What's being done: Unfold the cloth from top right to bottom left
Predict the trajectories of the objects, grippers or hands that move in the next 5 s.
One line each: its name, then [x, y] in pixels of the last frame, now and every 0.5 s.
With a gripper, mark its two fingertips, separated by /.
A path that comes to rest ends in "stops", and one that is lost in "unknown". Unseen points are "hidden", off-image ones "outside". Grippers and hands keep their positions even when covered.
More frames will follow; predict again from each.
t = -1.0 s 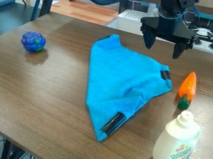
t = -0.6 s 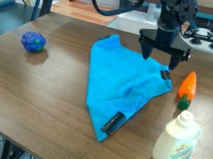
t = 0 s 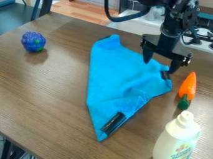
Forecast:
blue cloth with black tape: [122, 84] [122, 84] [122, 84] [122, 84] [122, 84] [124, 84] [126, 84] [125, 84] [119, 78] [113, 79] [108, 80]
black robot gripper: [146, 63]/[171, 73] [147, 63]/[171, 74] [147, 65]/[171, 75] [151, 69]/[167, 75] [155, 72]/[163, 75] [148, 59]/[154, 62] [140, 47]/[146, 48] [109, 44]/[115, 45] [82, 37]/[88, 37] [67, 39]/[73, 39] [52, 42]/[58, 41]

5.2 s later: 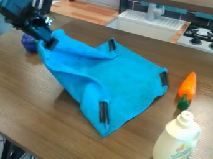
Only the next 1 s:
blue cloth with black tape: [106, 80] [93, 81] [81, 82]
black robot gripper: [46, 42]/[52, 41] [31, 44]/[37, 43] [17, 44]/[25, 46]

